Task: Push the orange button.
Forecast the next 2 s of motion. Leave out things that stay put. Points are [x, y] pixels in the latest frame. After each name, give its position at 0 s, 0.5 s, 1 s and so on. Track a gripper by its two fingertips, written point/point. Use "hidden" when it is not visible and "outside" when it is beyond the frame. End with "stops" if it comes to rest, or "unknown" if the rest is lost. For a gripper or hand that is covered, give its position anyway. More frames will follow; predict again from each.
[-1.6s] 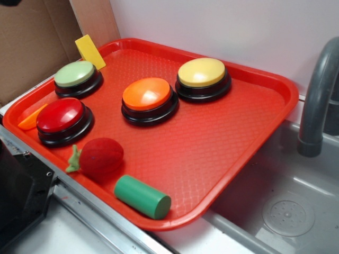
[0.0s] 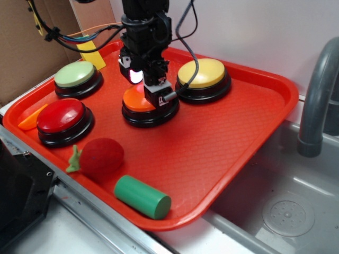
robot's right gripper: [140, 86]/[162, 104] [129, 75]/[150, 94] [105, 45]/[125, 64] [95, 38]/[115, 56] [85, 33]/[106, 48]

